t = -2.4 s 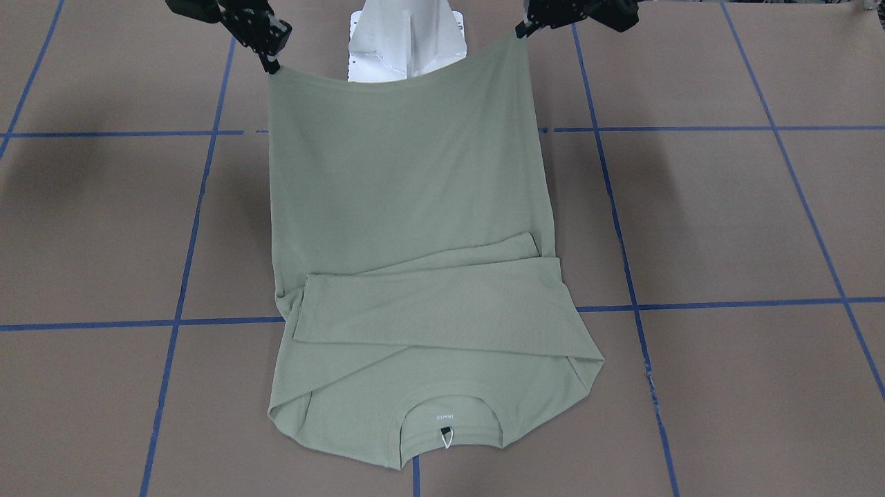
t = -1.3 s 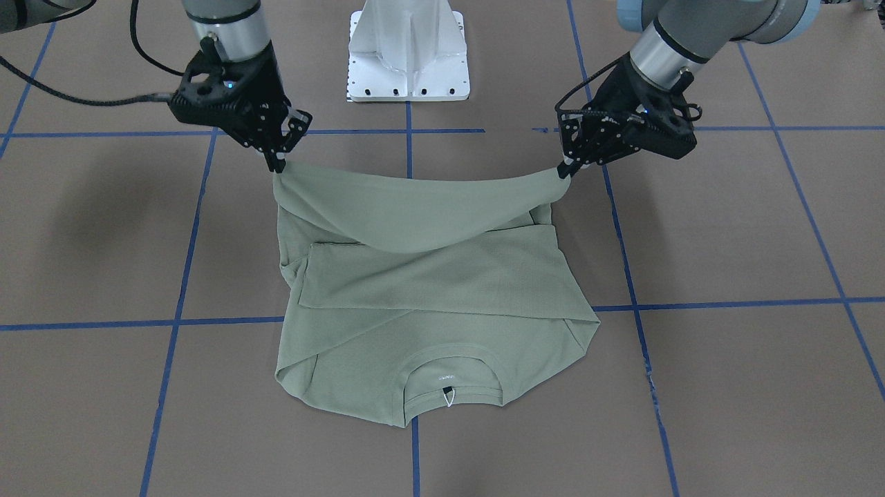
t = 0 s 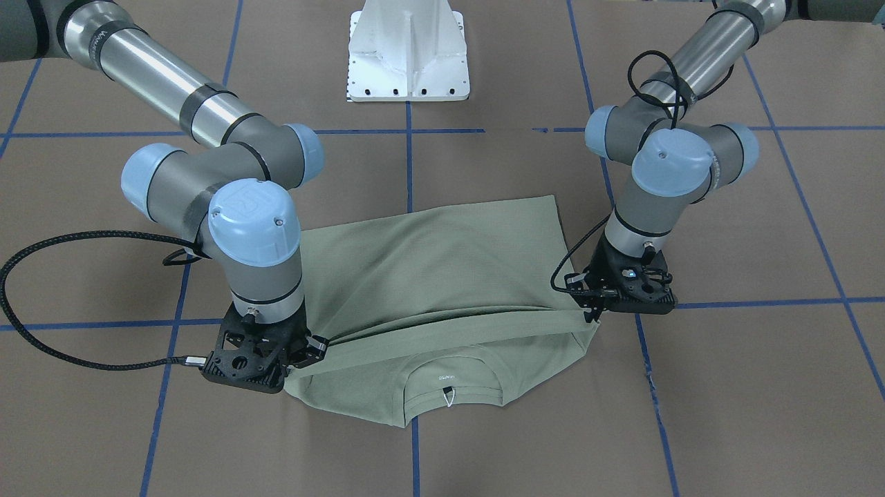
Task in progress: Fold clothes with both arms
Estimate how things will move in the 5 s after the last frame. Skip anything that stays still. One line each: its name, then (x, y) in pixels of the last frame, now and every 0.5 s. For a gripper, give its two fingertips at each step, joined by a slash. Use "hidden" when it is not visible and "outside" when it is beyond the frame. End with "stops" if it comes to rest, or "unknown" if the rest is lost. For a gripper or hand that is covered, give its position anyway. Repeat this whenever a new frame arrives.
sage green shirt: (431, 305) (432, 307) (432, 308) (433, 309) (433, 309) (433, 309) (433, 309) (433, 309) (434, 310) (436, 311) (455, 321)
robot's left gripper: (590, 319)/(589, 319) (590, 324)/(589, 324) (605, 333)/(604, 332) (612, 334)/(593, 331) (622, 291)/(571, 279) (586, 219)/(545, 207) (565, 210)/(533, 204) (562, 211)/(533, 208) (555, 209)/(529, 206) (542, 208)/(541, 208) (587, 235)/(585, 235)
robot's right gripper: (285, 371)/(283, 370) (278, 377)/(276, 377) (281, 374)/(279, 374) (292, 372)/(278, 370) (298, 380)/(239, 374) (292, 382)/(229, 380) stops

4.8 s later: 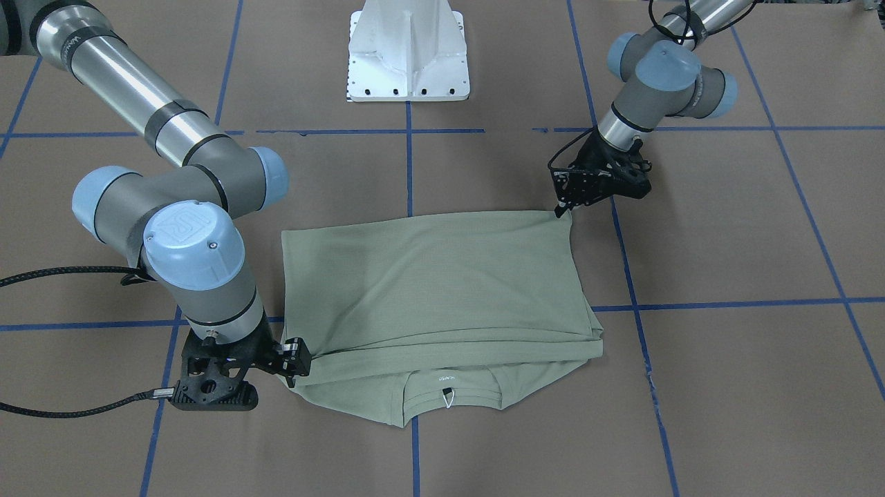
sage green shirt: (437, 312) (481, 335) (525, 359) (551, 372) (554, 372) (556, 373) (556, 373) (556, 373) (556, 373) (541, 363) (483, 323)
robot's left gripper: (558, 217)/(557, 216) (645, 284)/(643, 284) (698, 397)/(696, 397) (735, 438)/(724, 436) (756, 417)/(704, 401) (762, 408)/(703, 389) stops
robot's right gripper: (290, 382)/(229, 381) (289, 382)/(228, 381) (289, 381)/(227, 380) (307, 374)/(247, 372) (389, 338)/(337, 328) (429, 310)/(396, 301) (434, 307)/(407, 300) (423, 308)/(401, 303) (415, 305)/(411, 304) (410, 304)/(410, 304) (360, 259)/(360, 259)

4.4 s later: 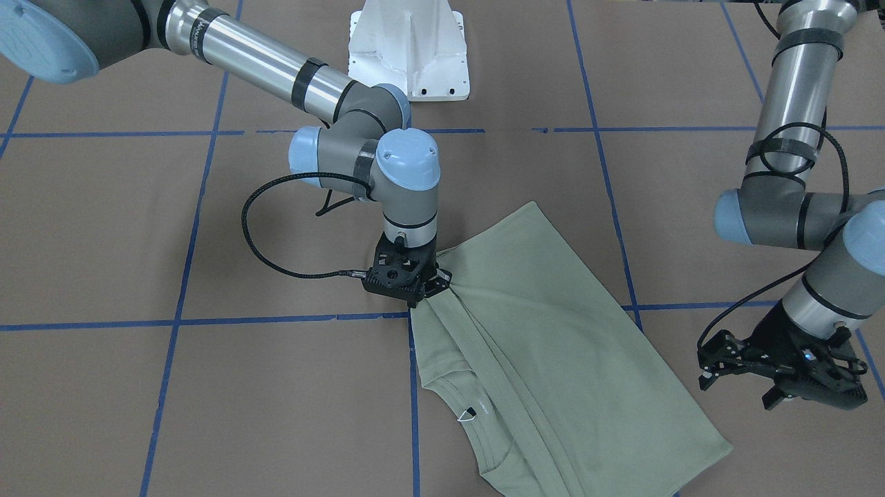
sage green shirt: (556, 373) (497, 333) (438, 293) (421, 277) (418, 268) stops
robot's right gripper: (413, 305)/(412, 304) (376, 278)/(376, 278) (338, 173)/(338, 173) (353, 126)/(353, 126) (354, 133)/(338, 132) (377, 134)/(331, 139) (388, 137)/(346, 147) (380, 142)/(351, 150) (381, 141)/(360, 148) (378, 142)/(366, 146) (375, 144)/(369, 146)

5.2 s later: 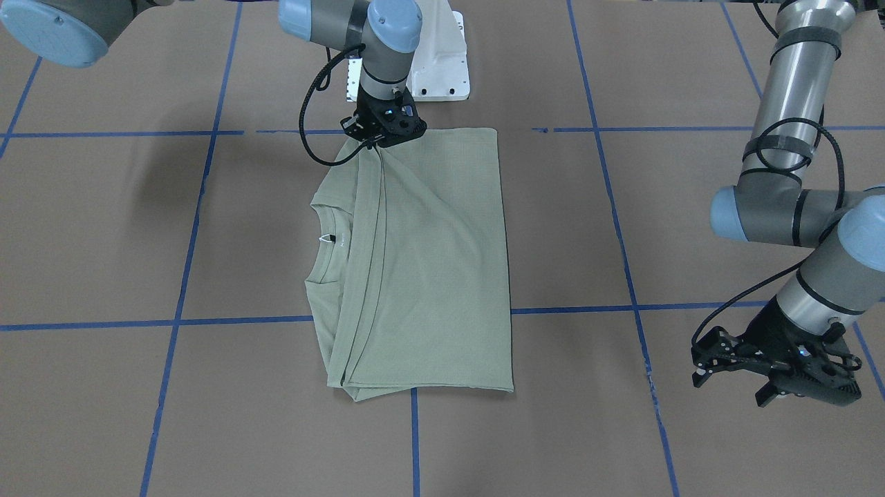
robot's left gripper: (755, 401)/(696, 382) (755, 401)/(696, 383) (754, 401)/(695, 383) (754, 401)/(695, 383) (754, 401)/(695, 383) (754, 401)/(695, 383) (754, 401)/(695, 383) (754, 401)/(695, 383) (754, 401)/(695, 383) (753, 401)/(694, 383) (738, 385)/(680, 368)
robot's right gripper: (370, 146)/(370, 146) (344, 141)/(343, 141) (338, 136)/(327, 137) (364, 143)/(323, 151) (381, 152)/(341, 163) (369, 157)/(359, 160) (366, 157)/(362, 159) (359, 157)/(358, 157) (323, 148)/(322, 148) (333, 141)/(315, 143) (349, 158)/(304, 162)

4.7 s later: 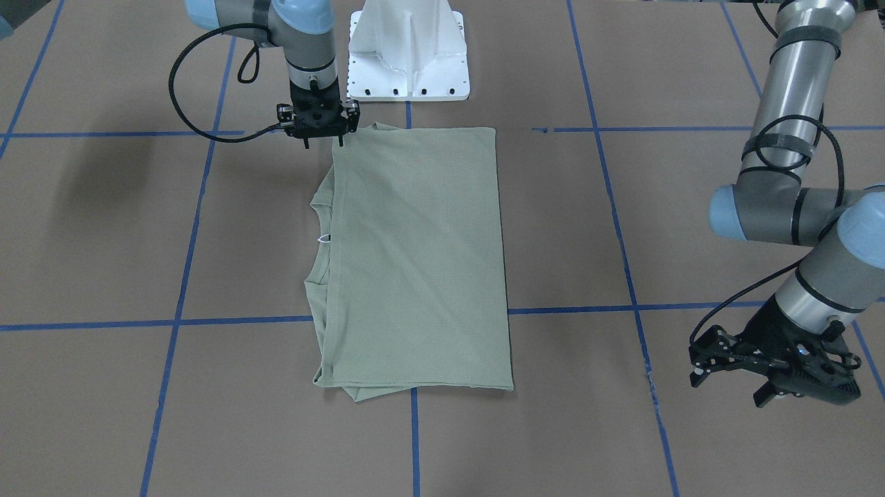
robot's left gripper: (753, 401)/(693, 382) (721, 361)/(667, 346) (648, 226)/(607, 212) (567, 150)/(533, 141) (519, 140)/(491, 135) (509, 148)/(485, 143) (504, 144)/(480, 139) (496, 137)/(471, 131) (494, 138)/(471, 133) (495, 139)/(471, 133) (485, 140)/(470, 136)
robot's right gripper: (338, 145)/(312, 147) (352, 162)/(304, 168) (361, 161)/(316, 166) stops

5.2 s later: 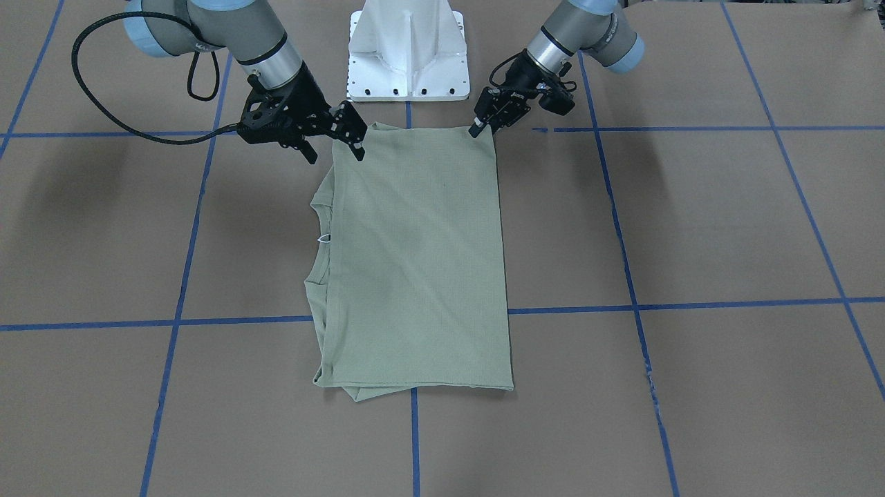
sage green shirt: (413, 261) (413, 261) (413, 261) (413, 261) (413, 261) (414, 258) (415, 243) (415, 229) (416, 217) (419, 233) (422, 250)
robot's left gripper: (482, 140)/(471, 137) (477, 139)/(474, 138) (474, 137)/(473, 136) (473, 136)/(472, 135) (472, 135)/(471, 135) (472, 135)/(471, 134) (472, 134)/(471, 134) (468, 116)/(467, 116) (474, 63)/(473, 63) (475, 85)/(473, 84) (483, 192)/(481, 191)
robot's right gripper: (361, 159)/(317, 163) (353, 169)/(318, 161) (362, 152)/(334, 138) (363, 149)/(336, 135) (363, 151)/(338, 139) (361, 151)/(342, 141) (354, 148)/(352, 147) (356, 144)/(354, 143) (351, 105)/(349, 104) (353, 120)/(350, 119) (357, 202)/(354, 201)

